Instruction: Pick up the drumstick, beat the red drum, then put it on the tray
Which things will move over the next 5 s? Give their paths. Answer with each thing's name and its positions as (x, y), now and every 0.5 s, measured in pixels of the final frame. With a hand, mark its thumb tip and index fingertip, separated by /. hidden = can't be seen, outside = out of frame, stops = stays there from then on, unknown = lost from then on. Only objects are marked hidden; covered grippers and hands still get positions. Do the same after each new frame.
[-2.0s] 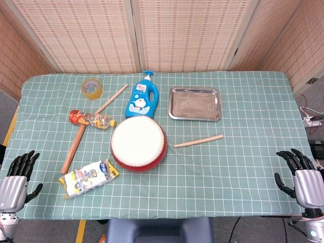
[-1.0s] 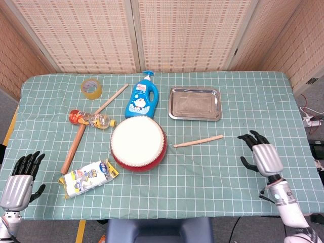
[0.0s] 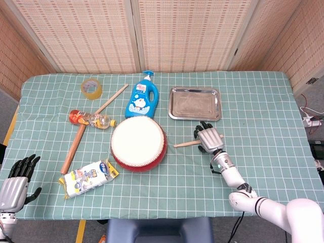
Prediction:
short wooden drumstick: (198, 141) (198, 141) (199, 142) (203, 140) (211, 137) (211, 138) (213, 141) (212, 143) (207, 143) (202, 145) (202, 148)
left robot hand: (40, 188)/(39, 157) (40, 188)/(39, 157) (40, 189)/(38, 158) (41, 189)/(40, 158) (41, 189)/(41, 158) (39, 190)/(39, 159) (39, 191)/(39, 160) (40, 192)/(39, 160) (41, 193)/(41, 162) (42, 194)/(44, 162) (43, 194)/(45, 162)
right robot hand: (199, 147)/(195, 136) (193, 147)/(189, 140) (193, 146)/(191, 140) (198, 142)/(198, 136) (210, 137)/(209, 128) (211, 137)/(205, 131) (207, 141)/(199, 136) (200, 148)/(193, 145) (193, 156)/(191, 160) (191, 158)/(196, 166) (189, 160)/(197, 163)

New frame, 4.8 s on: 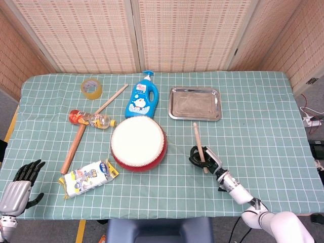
short wooden drumstick: (200, 148) (203, 147) (203, 140) (190, 131) (172, 127) (163, 128) (168, 129) (163, 121) (167, 124) (170, 128) (170, 129)
right robot hand: (190, 158)/(196, 164) (188, 161)/(197, 162) (191, 149)/(197, 155) (186, 136)/(191, 143) (175, 130)/(177, 134) (168, 131)/(170, 132) (172, 132)/(174, 133) (169, 125)/(172, 126) (172, 127)/(174, 129) (174, 130)/(176, 132) (175, 131)/(177, 133)

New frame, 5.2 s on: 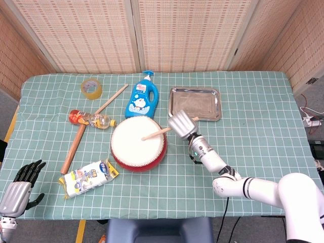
short wooden drumstick: (170, 129) (166, 123) (168, 126) (171, 129) (181, 115) (197, 109) (199, 106) (197, 103) (201, 97) (199, 91) (199, 91)
left robot hand: (44, 194)/(46, 163) (43, 194)/(45, 163) (43, 193)/(44, 163) (43, 194)/(45, 163) (42, 193)/(44, 162) (40, 194)/(41, 163) (38, 195)/(38, 164) (37, 195)/(37, 164) (36, 195)/(36, 164) (36, 192)/(35, 161) (38, 188)/(37, 157)
right robot hand: (175, 131)/(177, 133) (171, 126)/(174, 128) (173, 129)/(175, 130) (175, 132)/(177, 133) (185, 118)/(188, 123) (199, 112)/(202, 118) (200, 108)/(202, 115) (196, 110)/(198, 105) (198, 114)/(198, 88) (213, 113)/(212, 95) (251, 138)/(250, 120)

